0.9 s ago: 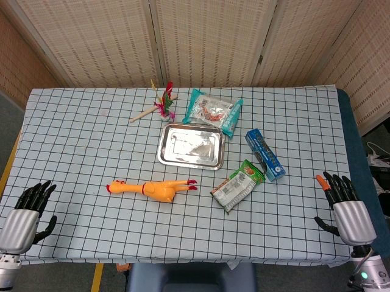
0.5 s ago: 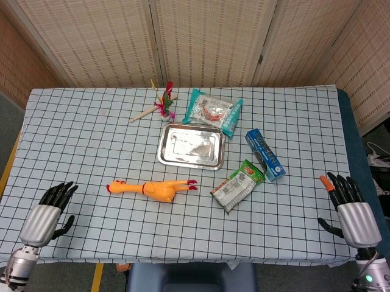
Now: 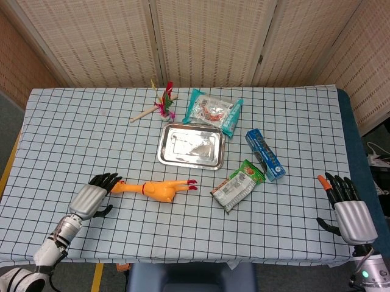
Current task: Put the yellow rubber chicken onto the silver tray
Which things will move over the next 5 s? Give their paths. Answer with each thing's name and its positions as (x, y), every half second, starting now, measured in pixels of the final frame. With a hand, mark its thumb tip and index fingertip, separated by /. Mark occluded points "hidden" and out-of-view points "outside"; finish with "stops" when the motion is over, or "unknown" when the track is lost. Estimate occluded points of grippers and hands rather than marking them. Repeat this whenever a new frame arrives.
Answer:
yellow rubber chicken: (153, 189) (153, 190) (153, 192) (156, 190) (162, 192) (171, 197) (172, 198) stops
left hand: (112, 206)/(122, 178) (129, 203)/(138, 175) (142, 200)/(150, 182) (146, 197)/(153, 182) (153, 198)/(160, 184) (163, 203)/(170, 189) (164, 204)/(172, 190) (164, 204)/(172, 191) (162, 202)/(170, 189) (165, 205)/(174, 193) (163, 202)/(171, 190)
right hand: (317, 218)/(319, 176) (318, 216)/(320, 175) (316, 216)/(317, 174) (300, 217)/(299, 175) (267, 219)/(259, 175) (218, 213)/(205, 173) (194, 212)/(185, 189) (194, 214)/(187, 191) (200, 221)/(185, 179) (199, 219)/(186, 189) (197, 216)/(188, 192)

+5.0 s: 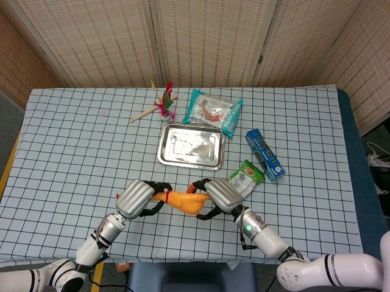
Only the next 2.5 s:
yellow rubber chicken: (174, 200) (173, 189) (189, 165) (198, 157) stops
left hand: (163, 202)/(171, 190) (160, 190)/(166, 179) (177, 167)/(182, 156) (186, 158)/(194, 139) (191, 154)/(200, 128) (151, 184)/(158, 154)
right hand: (197, 216)/(188, 192) (228, 209)/(218, 162) (292, 217)/(294, 171) (295, 215)/(297, 170) (299, 216)/(302, 170) (310, 224)/(313, 179)

